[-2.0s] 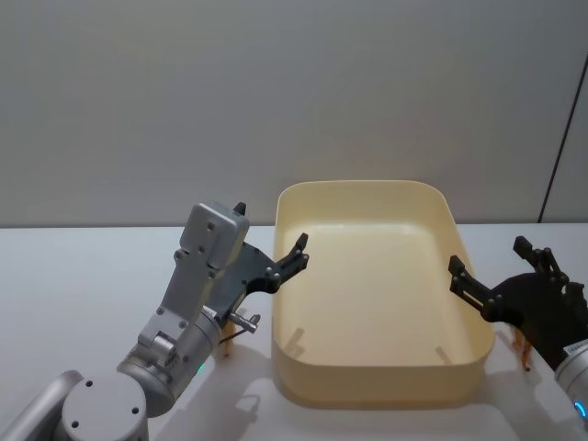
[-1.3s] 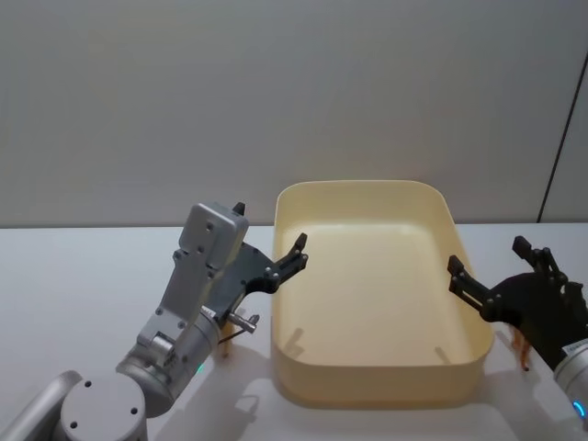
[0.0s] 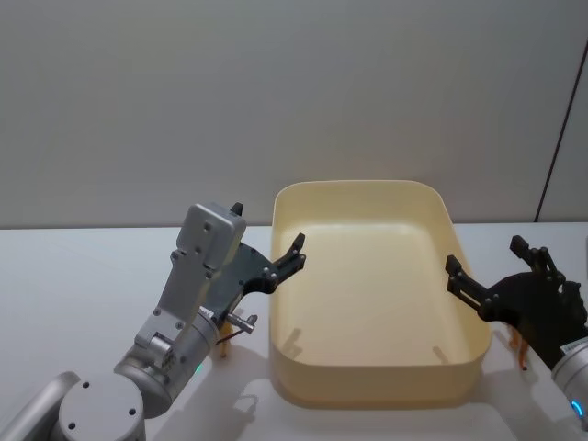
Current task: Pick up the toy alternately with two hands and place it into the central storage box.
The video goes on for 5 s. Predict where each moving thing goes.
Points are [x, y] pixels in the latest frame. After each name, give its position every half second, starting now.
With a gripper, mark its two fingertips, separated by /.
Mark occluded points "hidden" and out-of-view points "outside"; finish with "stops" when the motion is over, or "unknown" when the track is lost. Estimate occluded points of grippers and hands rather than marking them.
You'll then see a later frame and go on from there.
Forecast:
orange striped toy tiger: [522, 319] [522, 319] [522, 319] [522, 319] [522, 319] [522, 319] [522, 319] [515, 318] [516, 310] [530, 296] [502, 245]
robot's right gripper: [451, 258]/[512, 238] [451, 258]/[512, 238] [475, 259]/[538, 240] [521, 282]/outside [533, 306]/outside [507, 319]/[569, 307] [484, 323]/[543, 310] [487, 320]/[525, 312] [499, 320]/[517, 316] [518, 300]/[537, 296] [483, 249]/[502, 244]

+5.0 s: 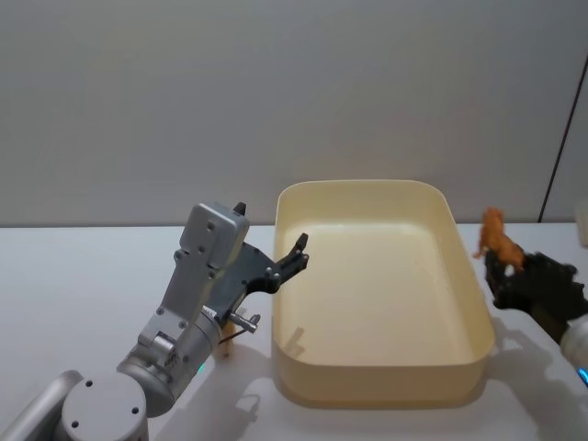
orange striped toy tiger: [502, 245] [424, 247] [380, 321] [371, 336] stops
yellow toy lioness: [221, 314] [221, 314] [221, 314] [221, 314] [221, 314] [221, 314] [221, 314] [221, 314] [221, 314] [216, 303] [199, 253]
robot's left gripper: [236, 209]/[295, 238] [236, 209]/[295, 238] [236, 209]/[295, 238] [221, 215]/[282, 241] [180, 252]/[242, 273] [190, 286]/[247, 310] [190, 301]/[246, 322] [193, 302]/[248, 317] [207, 304]/[243, 313] [208, 299]/[228, 304] [185, 243]/[205, 248]
robot's right gripper: [483, 249]/[502, 244] [415, 228]/[436, 220] [370, 230]/[414, 209] [358, 231]/[408, 206] stops

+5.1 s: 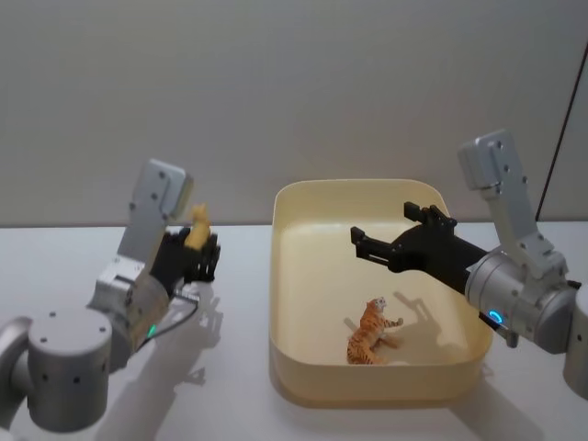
yellow toy lioness: [195, 241] [227, 198] [269, 190] [334, 230] [398, 274] [411, 274] [422, 275] stops
robot's left gripper: [186, 228]/[207, 234] [219, 183]/[239, 191] [271, 183]/[289, 192] [294, 201]/[315, 212] [290, 201]/[332, 224] [289, 201]/[336, 227] stops
robot's right gripper: [354, 230]/[404, 205] [354, 230]/[404, 205] [354, 230]/[404, 205] [354, 230]/[404, 205] [354, 230]/[404, 205] [380, 221]/[432, 196] [470, 214]/[527, 192] [537, 247]/outside [555, 276]/outside [544, 292]/outside [537, 304]/outside

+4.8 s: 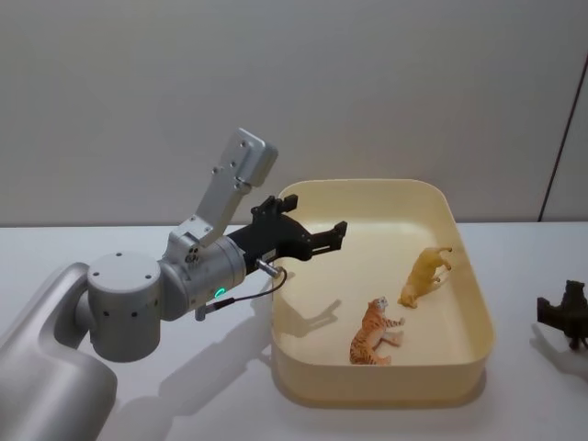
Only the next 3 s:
black toy panther: [572, 312] [572, 312] [568, 309] [547, 271] [504, 222] [434, 208] [379, 274]
robot's right gripper: [536, 300]/outside [542, 306]/[586, 299] [555, 304]/[573, 301] [541, 275]/[559, 271] [488, 219]/[505, 213] [419, 207]/[434, 200] [377, 213]/[409, 198]

